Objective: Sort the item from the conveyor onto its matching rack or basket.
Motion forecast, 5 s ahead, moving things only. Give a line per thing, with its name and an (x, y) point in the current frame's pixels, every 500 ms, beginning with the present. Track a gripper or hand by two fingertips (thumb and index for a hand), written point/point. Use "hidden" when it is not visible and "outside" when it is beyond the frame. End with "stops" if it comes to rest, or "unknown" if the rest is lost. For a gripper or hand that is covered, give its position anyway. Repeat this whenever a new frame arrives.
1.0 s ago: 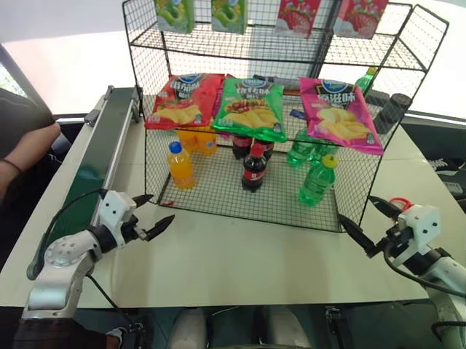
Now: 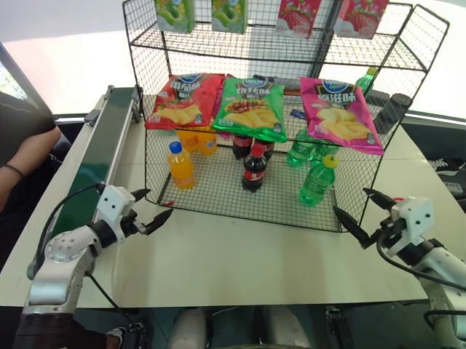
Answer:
green soda bottle with yellow cap: (317, 182) (317, 182) (317, 182) (303, 186) (229, 187) (146, 111) (105, 73) (103, 88) (96, 105) (86, 125) (74, 149)
left gripper: (151, 190)/(173, 209) (152, 189)/(174, 208) (153, 189)/(174, 208) (154, 188)/(176, 208) (155, 191)/(177, 211) (154, 191)/(176, 210) (149, 189)/(173, 206) (122, 190)/(151, 200) (52, 193)/(99, 187) (38, 194)/(86, 183) (39, 196)/(85, 185)
right gripper: (333, 206)/(363, 188) (331, 205)/(360, 188) (329, 204)/(358, 186) (329, 203)/(358, 185) (329, 204)/(357, 186) (326, 201)/(354, 183) (320, 196)/(349, 177) (298, 201)/(323, 179) (238, 224)/(257, 194) (224, 226)/(241, 193) (224, 228)/(237, 193)
human hand: outside outside (285, 179)/(309, 182) (306, 170)/(323, 170) (220, 171)/(238, 164) (132, 97)/(145, 91) (89, 57)/(98, 53) (25, 60)/(36, 53) outside outside outside

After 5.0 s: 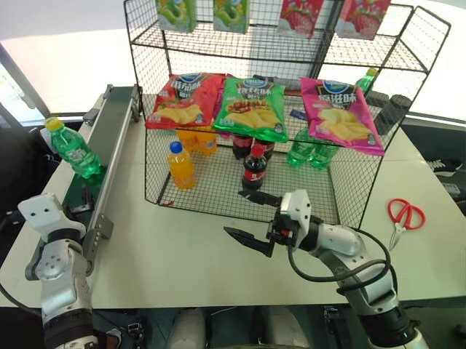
green soda bottle with yellow cap: (74, 149) (63, 171) (70, 184) (142, 191) (215, 197) (246, 200) (294, 186) (320, 182) (320, 183) (317, 184) (314, 185)
left gripper: (39, 196)/(85, 185) (46, 192)/(82, 183) (64, 189)/(94, 184) (137, 191)/(160, 201) (210, 193)/(227, 217) (240, 193)/(256, 225) (229, 189)/(247, 217) (239, 189)/(256, 218) (229, 189)/(247, 216) (206, 188)/(224, 213) (183, 187)/(202, 211)
right gripper: (224, 228)/(237, 193) (221, 230)/(236, 194) (221, 230)/(236, 194) (225, 223)/(241, 189) (229, 216)/(246, 185) (232, 214)/(250, 188) (278, 192)/(302, 179) (305, 182)/(333, 179) (308, 187)/(337, 182) (312, 198)/(340, 188) (315, 209)/(344, 193)

